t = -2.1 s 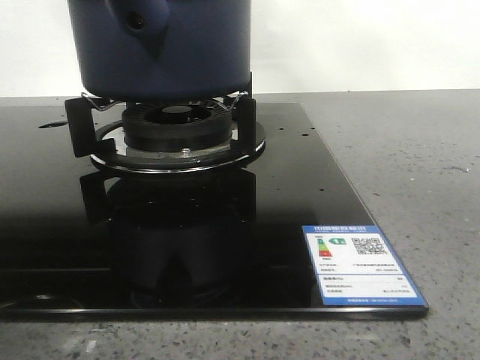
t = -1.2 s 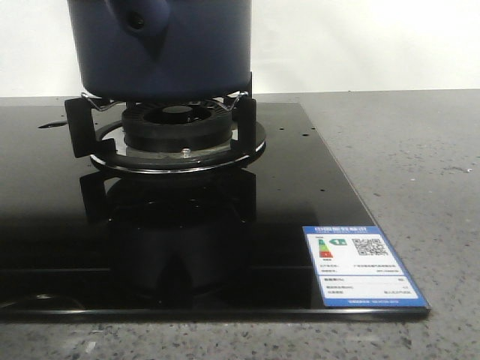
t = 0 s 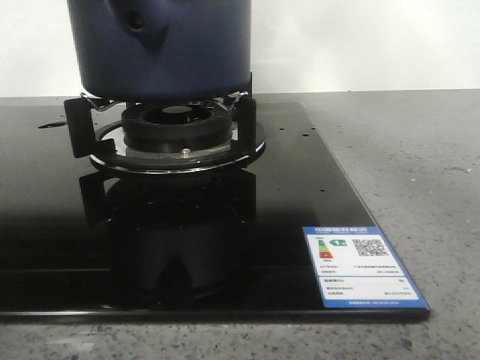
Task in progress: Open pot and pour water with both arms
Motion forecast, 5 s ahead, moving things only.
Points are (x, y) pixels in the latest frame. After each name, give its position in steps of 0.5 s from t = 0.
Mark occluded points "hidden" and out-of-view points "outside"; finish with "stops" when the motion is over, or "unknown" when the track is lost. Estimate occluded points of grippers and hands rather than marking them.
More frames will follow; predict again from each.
light blue ribbed bowl: hidden (444, 70) (434, 95) (434, 112) stops

